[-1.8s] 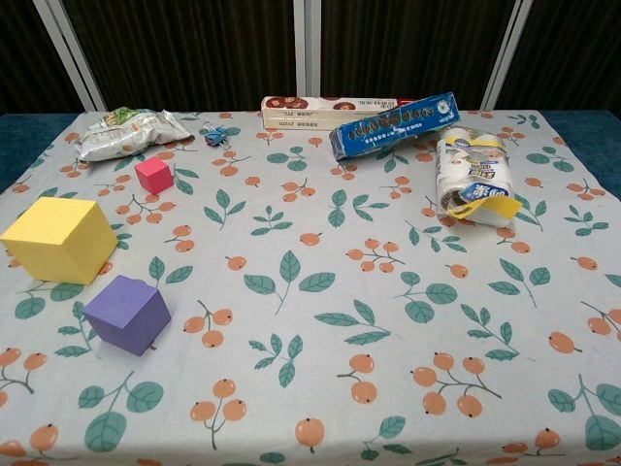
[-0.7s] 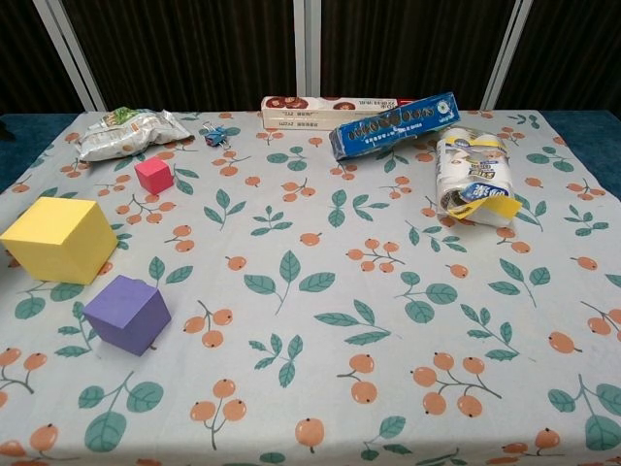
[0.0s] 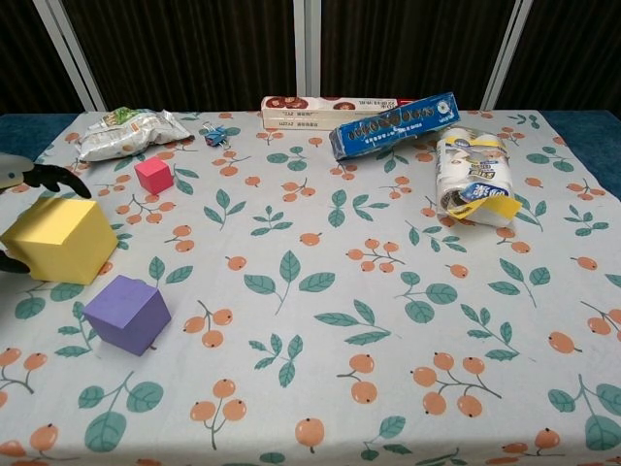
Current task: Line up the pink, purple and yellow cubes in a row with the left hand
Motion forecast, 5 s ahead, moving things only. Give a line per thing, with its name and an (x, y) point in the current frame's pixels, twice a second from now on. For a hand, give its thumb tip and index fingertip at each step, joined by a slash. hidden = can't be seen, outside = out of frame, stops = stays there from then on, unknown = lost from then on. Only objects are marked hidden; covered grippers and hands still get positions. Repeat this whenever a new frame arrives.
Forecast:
large yellow cube: (59, 240) (111, 211) (176, 195) (234, 201) (241, 209) stops
medium purple cube: (127, 314) (127, 314) (127, 314) (127, 314) (127, 314) (127, 314) (127, 314) (127, 314) (130, 313) (117, 277) (130, 214)
left robot hand: (27, 270)/(89, 196) (87, 237)/(130, 171) (156, 217)/(186, 158) (216, 222)/(243, 164) (214, 216)/(252, 145) (160, 227)/(225, 147) (83, 306)/(181, 222) (88, 341)/(172, 272) (111, 336)/(152, 288) (105, 297)/(134, 250) (123, 231)/(139, 189)

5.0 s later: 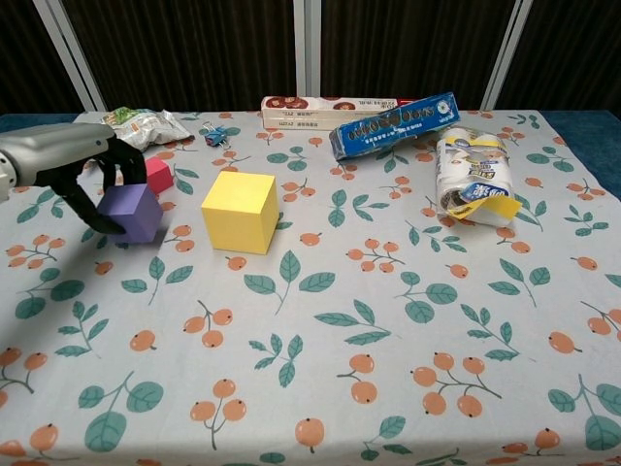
large yellow cube: (241, 212) (244, 212) (248, 213) (254, 214) stops
medium purple cube: (130, 214) (166, 210) (197, 208) (206, 215) (204, 218) stops
left robot hand: (123, 231)/(139, 189) (162, 226)/(177, 186) (194, 224)/(210, 184) (204, 231)/(226, 186) (192, 231)/(227, 169) (129, 193)/(159, 132) (131, 185)/(148, 141) (147, 187)/(156, 153) (146, 182)/(151, 154) (152, 183)/(155, 155) (158, 183)/(159, 155)

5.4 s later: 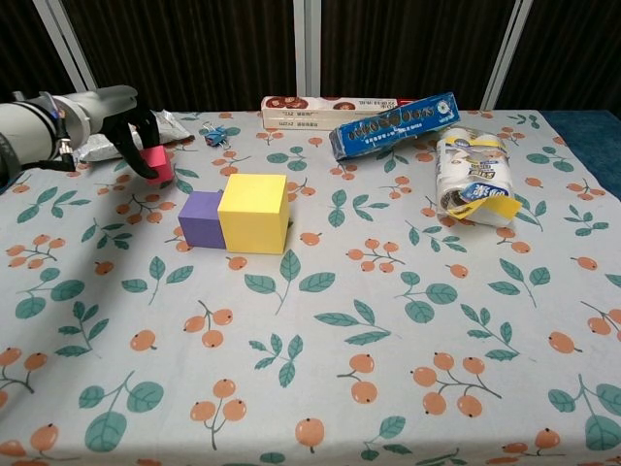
large yellow cube: (254, 214) (254, 214) (254, 214) (254, 214) (254, 214) (254, 214) (254, 214) (254, 214) (254, 214) (261, 214) (267, 214)
medium purple cube: (204, 219) (204, 219) (204, 219) (204, 219) (204, 219) (204, 219) (204, 219) (204, 219) (204, 219) (212, 219) (218, 220)
small pink cube: (155, 165) (125, 201) (140, 212) (155, 212) (163, 212) (166, 218) (166, 219) (168, 219) (167, 219) (180, 219) (188, 220)
left robot hand: (156, 176)/(156, 148) (121, 214)/(129, 182) (135, 224)/(145, 193) (150, 224)/(160, 193) (159, 220)/(170, 196) (159, 223)/(183, 192) (130, 216)/(166, 160) (148, 211)/(184, 151) (151, 215)/(185, 157) (164, 217)/(201, 158) (171, 217)/(204, 159)

